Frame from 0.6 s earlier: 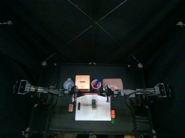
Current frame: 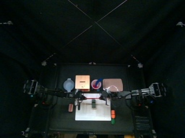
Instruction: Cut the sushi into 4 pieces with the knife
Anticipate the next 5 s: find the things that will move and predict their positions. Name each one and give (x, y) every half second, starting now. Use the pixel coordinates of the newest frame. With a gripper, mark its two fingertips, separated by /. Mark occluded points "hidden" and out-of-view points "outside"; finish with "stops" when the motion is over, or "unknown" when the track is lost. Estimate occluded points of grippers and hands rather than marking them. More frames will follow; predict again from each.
red knife: (93, 99) (93, 100) (94, 101) (94, 102) (94, 102) stops
robot's left gripper: (87, 99)/(87, 100) (88, 101)/(88, 102) (89, 102)/(88, 103) (89, 102)/(88, 103) (89, 99)/(89, 100) (89, 101)/(88, 102) (89, 103)/(88, 104) (89, 102)/(89, 103) (88, 104)/(88, 105) (88, 105)/(88, 106) (89, 101)/(89, 102)
robot's right gripper: (100, 99)/(100, 98) (101, 100)/(101, 100) (101, 101)/(101, 100) (101, 101)/(101, 101) (100, 99)/(100, 98) (100, 101)/(100, 101) (100, 102)/(100, 102) (100, 102)/(100, 101) (100, 103)/(100, 102) (100, 103)/(100, 103) (100, 101)/(100, 101)

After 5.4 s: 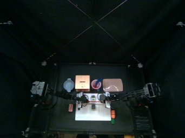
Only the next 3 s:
red knife: (94, 102) (94, 103) (94, 105) (95, 106) (95, 107) (95, 106) (94, 105)
sushi piece: (93, 106) (93, 106) (93, 106) (94, 105) (94, 104) stops
robot's left gripper: (89, 103)/(89, 104) (89, 105)/(89, 106) (89, 107)/(88, 108) (89, 108)/(89, 109) (89, 107)/(89, 108) (90, 104)/(89, 106) (90, 103)/(88, 109)

